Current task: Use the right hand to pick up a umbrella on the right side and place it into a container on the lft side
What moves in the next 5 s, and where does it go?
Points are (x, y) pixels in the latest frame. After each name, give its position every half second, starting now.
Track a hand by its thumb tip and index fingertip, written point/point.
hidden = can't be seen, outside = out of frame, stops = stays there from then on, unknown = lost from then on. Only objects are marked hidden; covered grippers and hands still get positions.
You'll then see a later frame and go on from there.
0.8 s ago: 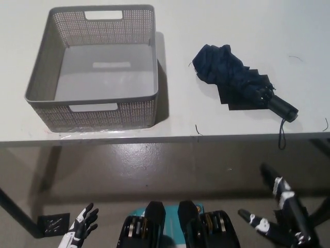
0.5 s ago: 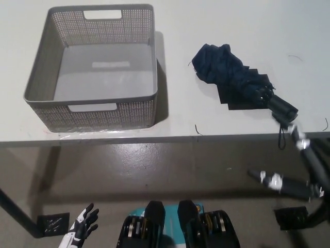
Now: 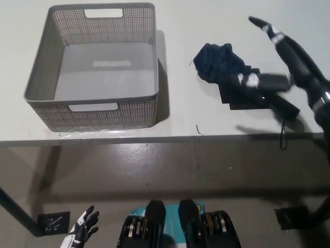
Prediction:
navy folded umbrella: (240, 81) (240, 81) (245, 80) (258, 84) (262, 85) (267, 83) (214, 47) (140, 17) (71, 20) (77, 59) (90, 78)
left robot hand: (85, 218)/(93, 207) (86, 223)/(94, 212) (88, 227)/(96, 215) (89, 228)/(97, 217) (90, 228)/(99, 216) (90, 228)/(99, 216) (91, 229)/(99, 218) (93, 231)/(102, 219) (98, 232)/(108, 220) (101, 231)/(111, 219) (102, 229)/(112, 217)
right robot hand: (223, 80)/(250, 18) (213, 66)/(231, 29) (216, 87)/(234, 56) (240, 95)/(252, 62) (252, 102)/(263, 75) (259, 97)/(270, 74) (209, 63)/(220, 37) (135, 34)/(147, 6) (69, 40)/(76, 5) (70, 70)/(72, 25) (92, 73)/(98, 26)

